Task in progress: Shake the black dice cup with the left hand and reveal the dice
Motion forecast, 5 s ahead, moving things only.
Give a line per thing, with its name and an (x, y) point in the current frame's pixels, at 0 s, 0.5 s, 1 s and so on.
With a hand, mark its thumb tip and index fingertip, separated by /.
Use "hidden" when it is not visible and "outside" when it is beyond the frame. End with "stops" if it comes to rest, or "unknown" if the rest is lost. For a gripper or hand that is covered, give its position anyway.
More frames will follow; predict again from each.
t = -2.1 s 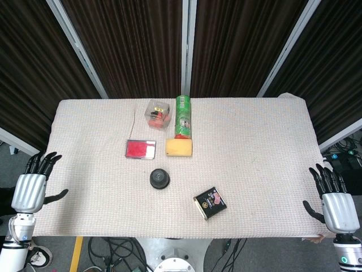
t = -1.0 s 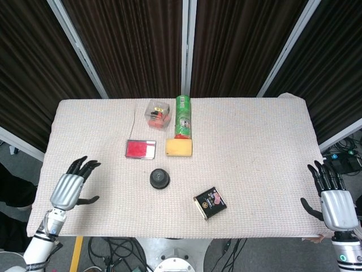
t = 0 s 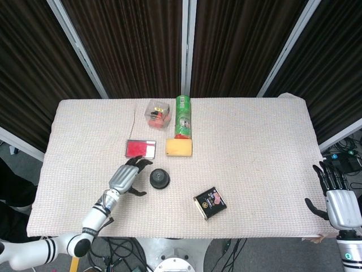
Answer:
black dice cup cover: (159, 178) (159, 178) (159, 178) (159, 178) (160, 178) (161, 178) (160, 175) (147, 161) (118, 135) (124, 132) (125, 139)
black dice cup base with white dice: (160, 179) (160, 179) (160, 179) (160, 179) (161, 179) (162, 179) (160, 176) (148, 163) (119, 136) (126, 133) (128, 140)
left robot hand: (146, 193)/(153, 163) (156, 192)/(163, 163) (159, 193)/(166, 164) (158, 192)/(167, 164) (159, 190)/(167, 164) (161, 190)/(167, 168) (161, 187)/(165, 166) (149, 174)/(151, 152) (122, 148)/(121, 124) (128, 147)/(128, 120) (129, 153)/(130, 128)
right robot hand: (306, 199)/(313, 165) (309, 199)/(317, 165) (312, 198)/(321, 165) (313, 199)/(321, 166) stops

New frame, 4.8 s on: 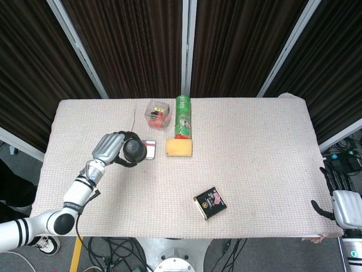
black dice cup cover: (134, 150) (113, 122) (139, 172) (159, 165) (135, 130) (163, 157) (140, 146) (158, 157) (123, 134) (155, 167) (136, 151)
black dice cup base with white dice: (136, 151) (115, 123) (140, 174) (161, 166) (136, 131) (164, 157) (141, 147) (158, 158) (125, 136) (156, 168) (137, 152)
left robot hand: (136, 164)/(139, 139) (120, 137)/(116, 110) (139, 185)/(144, 162) (160, 178)/(165, 154) (139, 143)/(137, 118) (163, 169)/(171, 147) (143, 159)/(144, 135) (157, 170)/(165, 146) (126, 147)/(126, 124) (153, 180)/(161, 156) (135, 163)/(140, 140)

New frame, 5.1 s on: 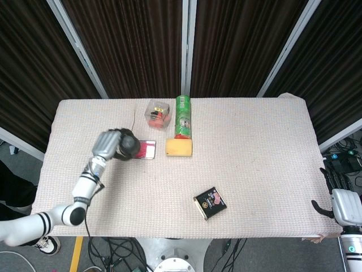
black dice cup cover: (130, 145) (147, 171) (141, 176) (139, 172) (137, 174) (140, 175) (140, 175) (140, 175) (140, 174) (126, 161) (120, 159)
black dice cup base with white dice: (131, 147) (148, 172) (142, 177) (140, 174) (138, 176) (141, 177) stops
left robot hand: (130, 158)/(133, 134) (147, 184)/(152, 160) (141, 188)/(146, 165) (140, 185)/(144, 163) (139, 186)/(142, 164) (140, 187)/(145, 162) (140, 187)/(145, 162) (139, 186)/(145, 162) (138, 185)/(144, 160) (126, 171)/(128, 147) (119, 167)/(123, 140)

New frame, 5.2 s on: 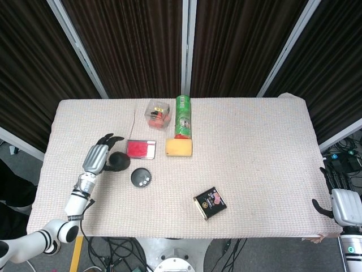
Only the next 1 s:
left robot hand: (117, 168)/(124, 138) (103, 165)/(101, 135) (73, 192)/(65, 162)

